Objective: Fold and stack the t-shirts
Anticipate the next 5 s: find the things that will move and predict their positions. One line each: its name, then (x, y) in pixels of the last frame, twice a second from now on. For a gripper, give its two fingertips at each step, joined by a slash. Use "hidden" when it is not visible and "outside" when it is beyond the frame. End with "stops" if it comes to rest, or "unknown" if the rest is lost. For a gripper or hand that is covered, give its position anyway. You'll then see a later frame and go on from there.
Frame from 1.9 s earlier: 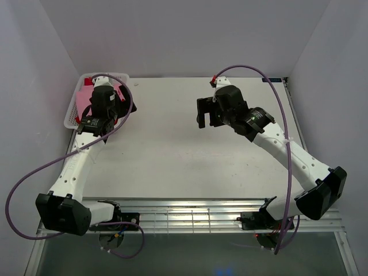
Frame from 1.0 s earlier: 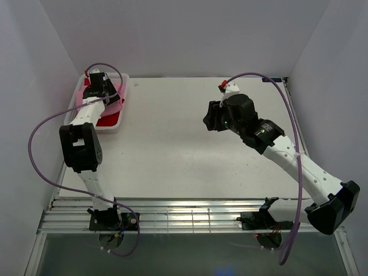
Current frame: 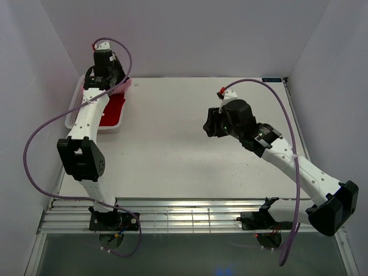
pink t-shirt: (109, 91) (155, 122) (193, 147) (193, 147) (193, 147) (193, 147) (217, 116) (228, 101) stops
robot's left gripper: (126, 77)/(126, 77) (178, 76)/(178, 76) (164, 147)/(169, 146) (177, 122)/(182, 121) (183, 117)/(193, 116) (182, 123)/(182, 123) (171, 74)/(171, 74) (176, 113)/(176, 113) (206, 115)/(214, 115) (188, 125)/(201, 125) (181, 123)/(195, 122)
robot's right gripper: (204, 126)/(213, 124) (204, 127)/(213, 125) (205, 130)/(221, 128) (216, 144)/(229, 143) (217, 136)/(230, 136) (216, 132)/(216, 132) (242, 76)/(243, 76) (245, 123)/(245, 123) (231, 125)/(245, 126) (217, 103)/(230, 101) (225, 109)/(226, 108)

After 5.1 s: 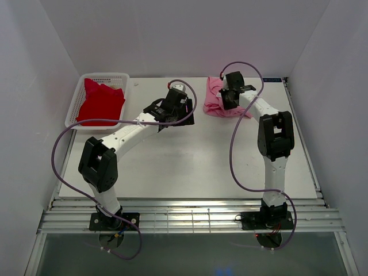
pink t-shirt: (228, 99) (217, 105) (218, 121) (220, 129) (221, 130) (221, 131) (222, 131) (221, 130) (209, 123) (199, 121) (200, 132)
robot's left gripper: (180, 122)/(193, 121) (177, 122)/(190, 120) (175, 110)/(189, 107) (187, 114)/(199, 114) (201, 126)/(211, 127) (195, 130)/(205, 131) (196, 132)/(202, 133) (197, 135)/(197, 135) (173, 109)/(173, 109) (154, 130)/(154, 130) (156, 143)/(167, 140)
robot's right gripper: (225, 108)/(226, 108) (212, 73)/(212, 72) (245, 82)/(245, 82) (241, 123)/(257, 123) (219, 127)/(231, 125) (212, 127)/(222, 124) (215, 128)/(223, 126) (220, 130)/(220, 130) (242, 90)/(242, 90) (269, 96)/(269, 96) (274, 110)/(274, 110)

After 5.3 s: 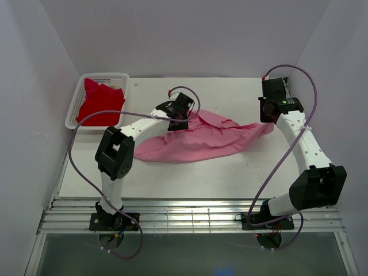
pink t-shirt: (201, 139) (201, 140) (201, 140) (201, 140) (204, 114) (205, 111) (203, 114) (201, 117) stops
robot's left gripper: (175, 129)/(183, 128) (172, 136)/(180, 136) (170, 143)/(175, 143) (173, 144)/(173, 144) (182, 84)/(182, 84) (162, 75)/(162, 75) (173, 143)/(181, 143) (169, 134)/(181, 134) (163, 138)/(174, 138) (154, 154)/(164, 154) (166, 139)/(175, 139)
robot's right gripper: (270, 119)/(270, 119) (269, 119)/(269, 119) (267, 119)/(267, 119) (267, 120)/(267, 120) (273, 81)/(273, 81) (290, 59)/(291, 59) (267, 111)/(273, 112) (249, 115)/(259, 115) (248, 114)/(258, 115) (248, 119)/(258, 120) (249, 119)/(258, 120)

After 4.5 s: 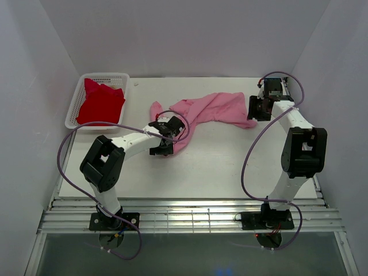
pink t-shirt: (201, 118) (201, 118) (201, 118) (201, 118) (201, 118) (201, 118) (201, 118) (201, 115) (217, 99) (246, 110) (245, 145)
robot's left gripper: (155, 154)/(165, 154) (166, 140)/(175, 139) (165, 143)/(173, 142) (160, 146)/(169, 145) (163, 144)/(166, 143) (164, 143)/(164, 143) (163, 143)/(163, 143) (161, 140)/(161, 140) (156, 88)/(156, 88) (151, 81)/(151, 81) (169, 152)/(169, 152)
robot's right gripper: (248, 119)/(258, 120) (249, 119)/(258, 120) (249, 120)/(258, 121) (248, 122)/(258, 123) (250, 121)/(259, 122) (248, 125)/(257, 126) (252, 123)/(258, 123) (254, 120)/(254, 120) (284, 56)/(284, 56) (338, 32)/(338, 32) (292, 66)/(292, 66)

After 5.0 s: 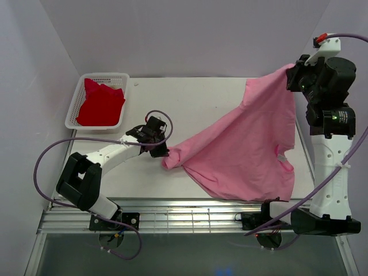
pink t-shirt: (244, 148) (239, 153) (239, 153) (239, 153) (239, 153) (232, 132) (225, 85) (218, 91) (209, 118) (211, 126) (212, 128)
robot's left gripper: (168, 154)/(168, 154) (171, 155)/(172, 155) (172, 156)/(177, 155) (169, 154)/(177, 153) (172, 155)/(172, 155) (180, 98)/(180, 98) (159, 47)/(159, 47) (156, 82)/(156, 82) (151, 136)/(151, 136) (146, 149)/(156, 147) (158, 139)/(165, 138)
robot's right gripper: (290, 69)/(290, 69) (282, 85)/(282, 85) (280, 86)/(280, 86) (278, 87)/(278, 87) (278, 87)/(278, 87) (274, 66)/(274, 66) (290, 12)/(290, 12) (281, 60)/(281, 60) (269, 118)/(269, 118) (258, 150)/(269, 152) (250, 147)/(258, 149)

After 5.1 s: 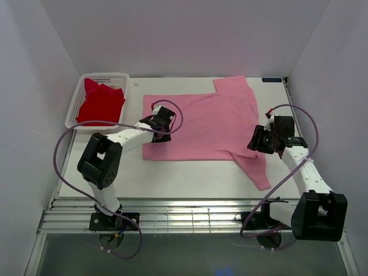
robot's left gripper: (159, 139)/(166, 139) (160, 140)/(167, 139) (159, 137)/(166, 136) (158, 137)/(165, 136) (158, 137)/(164, 136) (147, 141)/(161, 138) (146, 142)/(153, 141) (143, 149)/(151, 148) (145, 149)/(150, 148) (148, 149)/(148, 149) (141, 144)/(141, 144)
robot's right gripper: (248, 146)/(257, 148) (249, 154)/(257, 156) (251, 158)/(254, 159) (245, 162)/(245, 162) (231, 182)/(231, 182) (226, 173)/(238, 174) (238, 166)/(248, 168) (248, 167)/(259, 170) (250, 174)/(263, 176) (250, 177)/(264, 180) (249, 181)/(264, 184)

